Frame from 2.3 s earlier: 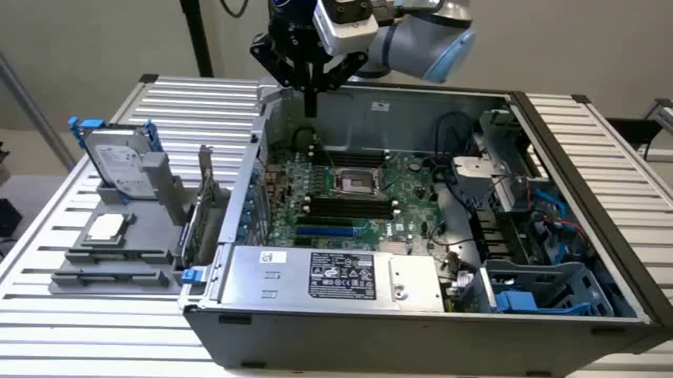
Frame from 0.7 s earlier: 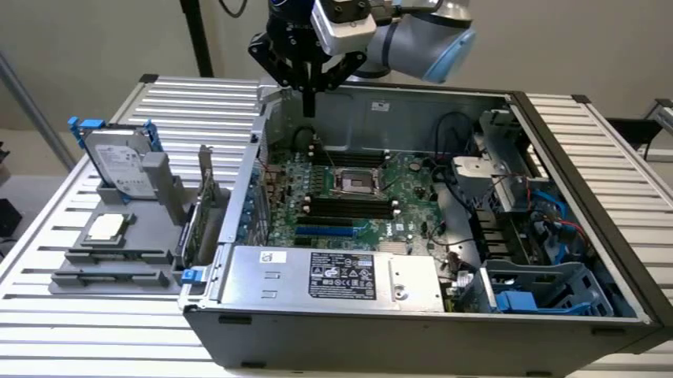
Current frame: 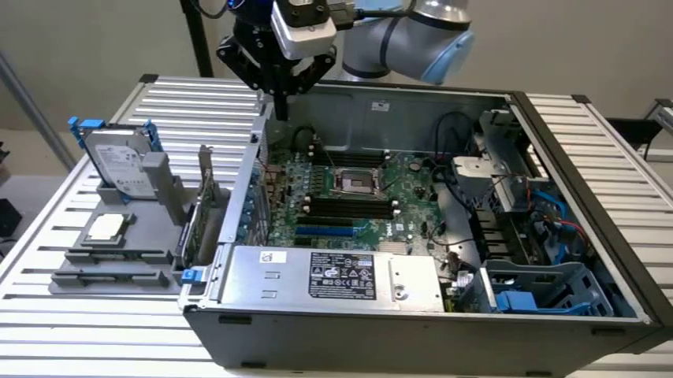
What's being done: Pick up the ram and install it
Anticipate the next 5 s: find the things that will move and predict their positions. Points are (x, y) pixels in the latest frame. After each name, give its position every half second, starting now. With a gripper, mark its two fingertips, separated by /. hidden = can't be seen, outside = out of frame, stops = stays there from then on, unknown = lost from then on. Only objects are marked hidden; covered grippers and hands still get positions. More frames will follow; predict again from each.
gripper: (287, 114)/(286, 114) (268, 116)/(268, 116) (250, 117)/(249, 117) (231, 118)/(231, 118) (213, 119)/(212, 119) (196, 121)/(195, 121) (188, 124)/(188, 124) (183, 130)/(183, 130) (178, 136)/(178, 136) (172, 142)/(171, 142) (163, 147)/(162, 147)

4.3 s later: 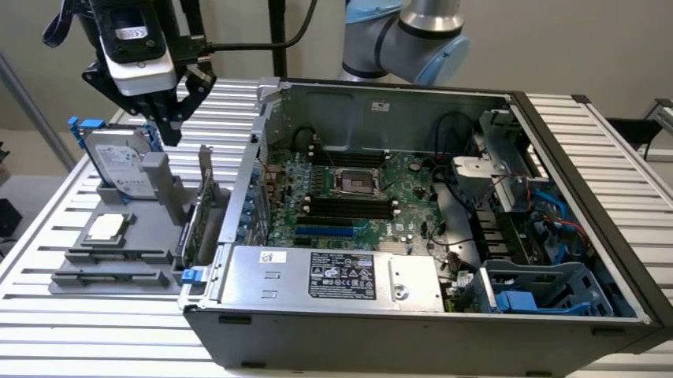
gripper: (174, 140)/(174, 140) (167, 145)/(166, 145) (157, 151)/(156, 151) (143, 156)/(143, 156) (125, 160)/(125, 160) (106, 164)/(105, 164) (85, 167)/(84, 167) (71, 169)/(70, 169) stops

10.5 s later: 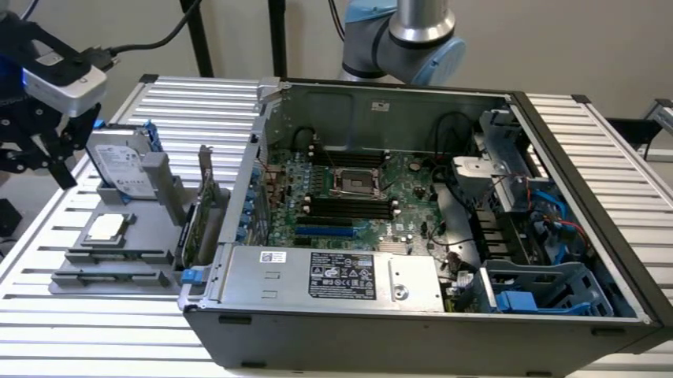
gripper: (68, 181)/(67, 181) (68, 182)/(68, 183) (69, 183)/(68, 184) (69, 185)/(69, 185) (70, 186)/(69, 186) (70, 187)/(70, 188) (71, 189)/(71, 189) (72, 190)/(71, 190) stops

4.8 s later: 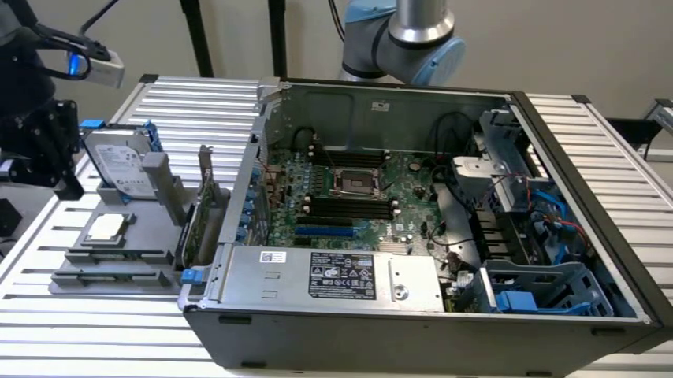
gripper: (73, 194)/(73, 194) (72, 196)/(71, 198) (75, 194)/(67, 207) (77, 199)/(68, 217) (80, 206)/(70, 224) (83, 212)/(73, 229) (86, 217)/(76, 235) (89, 223)/(79, 241) (91, 229)/(82, 247) (94, 234)/(85, 252) (97, 238)/(88, 256)

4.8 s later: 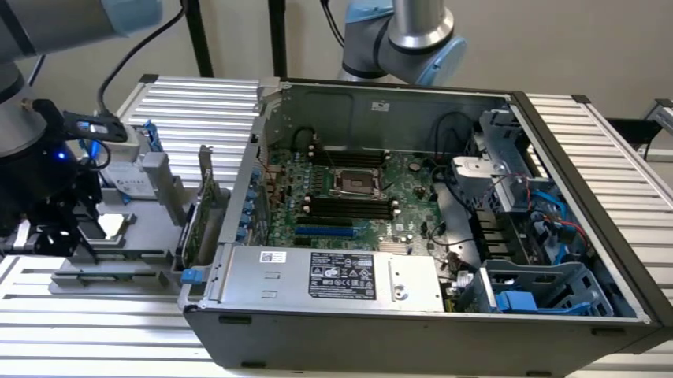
gripper: (95, 236)/(87, 255) (98, 241)/(90, 259) (101, 246)/(92, 264) (103, 250)/(95, 268) (106, 254)/(98, 272) (108, 258)/(101, 276) (111, 261)/(104, 279) (113, 262)/(106, 281) stops

